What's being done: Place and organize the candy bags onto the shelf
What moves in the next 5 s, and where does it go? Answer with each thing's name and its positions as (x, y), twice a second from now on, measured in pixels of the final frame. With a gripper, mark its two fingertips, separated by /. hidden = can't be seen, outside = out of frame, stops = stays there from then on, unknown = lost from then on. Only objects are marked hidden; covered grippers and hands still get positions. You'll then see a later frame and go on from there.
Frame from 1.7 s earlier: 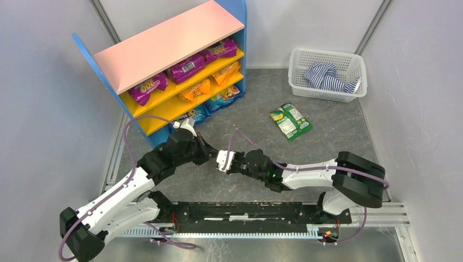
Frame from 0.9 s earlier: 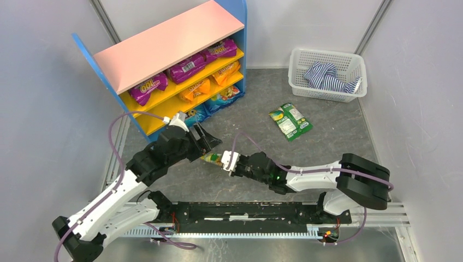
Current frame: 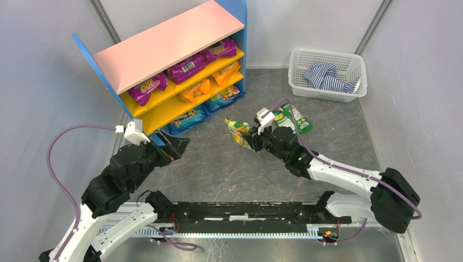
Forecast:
green candy bag: (239, 133) (215, 69) (195, 11) (207, 6) (215, 6) (210, 19) (211, 22) (213, 21) stops
robot's left gripper: (172, 146)/(188, 139) (169, 150)/(187, 146) (172, 154)/(191, 152) (171, 154)/(190, 152) (173, 153)/(192, 152) stops
robot's right gripper: (243, 135)/(245, 133) (225, 75)/(228, 73) (202, 23)/(205, 20) (219, 9)/(222, 7) (215, 12)/(226, 3) (208, 21)/(227, 3) (209, 20)/(228, 6) (208, 34)/(221, 22) (204, 22)/(209, 19) (206, 25)/(223, 18) (232, 24)/(244, 26)

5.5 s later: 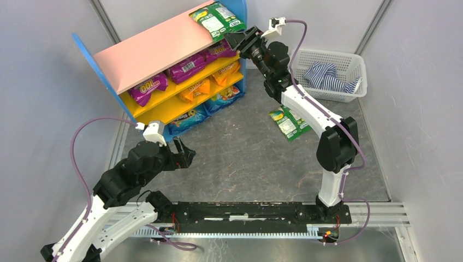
green candy bag: (291, 122) (291, 122) (291, 122) (291, 122) (291, 122) (291, 122) (291, 122) (289, 122) (275, 124) (239, 146) (239, 148)
robot's left gripper: (174, 154)/(194, 152) (174, 154)/(194, 152) (174, 154)/(194, 152) (174, 154)/(194, 152) (175, 153)/(195, 152) (176, 145)/(195, 145) (173, 144)/(192, 145) (173, 145)/(191, 145) (174, 145)/(193, 145) (184, 145)/(203, 145) (203, 159)/(219, 155)
robot's right gripper: (225, 34)/(232, 37) (227, 33)/(227, 33) (224, 27)/(224, 27) (223, 24)/(226, 26) (230, 56)/(241, 56) (261, 98)/(279, 95) (278, 111)/(296, 111) (275, 121)/(293, 120) (260, 125)/(277, 122) (224, 154)/(236, 145) (240, 145)/(253, 136)

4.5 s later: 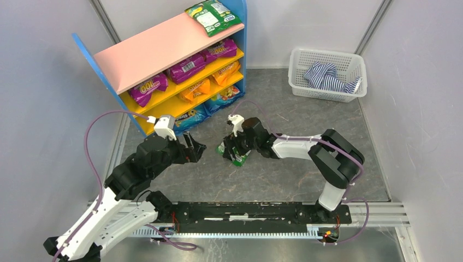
green candy bag: (237, 148) (240, 148) (241, 149) (240, 149) (241, 150) (241, 151) (241, 149) (240, 149) (242, 149) (246, 145) (240, 117)
robot's left gripper: (185, 146)/(204, 146) (204, 161)/(221, 156) (216, 163)/(232, 158) (221, 154)/(234, 150) (228, 159)/(232, 157) (232, 156)/(232, 156) (233, 156)/(233, 156) (234, 155)/(234, 155) (234, 156)/(236, 155) (206, 143)/(220, 140) (175, 147)/(192, 147)
robot's right gripper: (224, 156)/(235, 146) (244, 146)/(257, 138) (251, 150)/(262, 145) (248, 150)/(257, 146) (245, 148)/(253, 145) (246, 149)/(255, 149) (253, 158)/(260, 164) (245, 150)/(248, 158) (245, 147)/(246, 151) (249, 150)/(249, 150) (240, 115)/(240, 115)

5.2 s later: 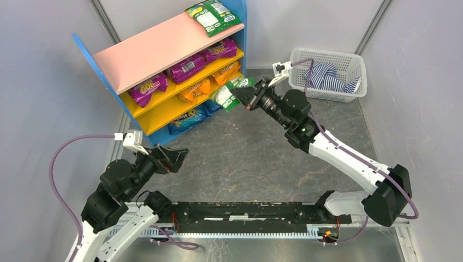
green candy bag: (234, 93) (181, 37) (182, 39) (181, 40) (181, 42) (183, 45) (183, 45) (181, 40) (180, 34) stops
robot's left gripper: (170, 148)/(187, 149) (168, 148)/(184, 148) (167, 148)/(183, 148) (166, 148)/(183, 147) (166, 148)/(183, 147) (166, 148)/(183, 147) (167, 148)/(183, 147) (167, 148)/(183, 147) (167, 148)/(183, 147) (167, 148)/(183, 147) (157, 140)/(173, 140)
robot's right gripper: (231, 90)/(231, 90) (189, 25)/(189, 25) (180, 38)/(180, 38) (180, 41)/(180, 41) (183, 43)/(190, 47) (187, 57)/(190, 59) (187, 61)/(191, 62) (186, 54)/(186, 54) (181, 42)/(181, 42) (182, 45)/(187, 46) (214, 72)/(231, 67)

